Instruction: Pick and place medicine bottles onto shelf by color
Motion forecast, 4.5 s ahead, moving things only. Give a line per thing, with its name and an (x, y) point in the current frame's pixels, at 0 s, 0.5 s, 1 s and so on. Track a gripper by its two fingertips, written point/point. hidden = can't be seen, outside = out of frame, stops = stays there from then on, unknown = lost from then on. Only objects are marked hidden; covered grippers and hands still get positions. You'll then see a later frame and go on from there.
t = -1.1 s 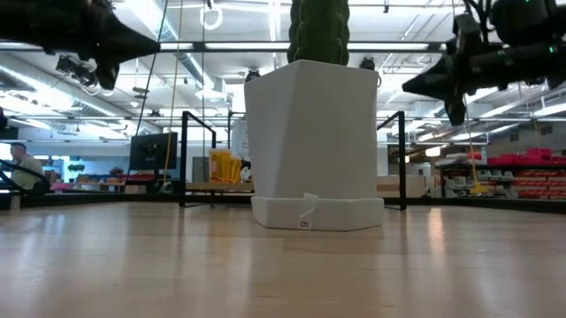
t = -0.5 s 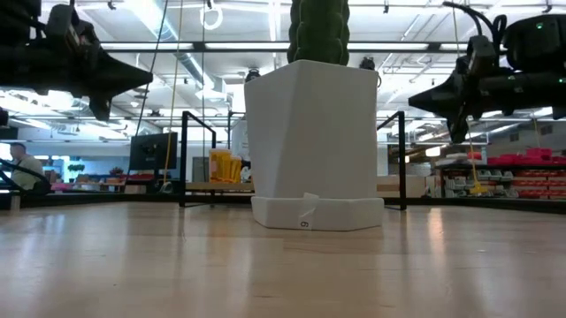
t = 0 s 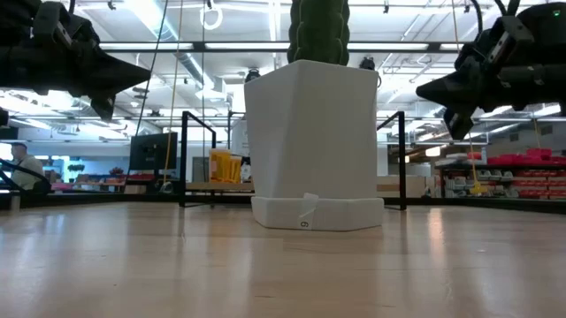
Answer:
robot's right gripper: (416, 93)/(416, 94) (414, 102)/(414, 103) (416, 110)/(416, 111) (416, 110)/(416, 111) (434, 137)/(434, 138) (434, 100)/(434, 101) stops

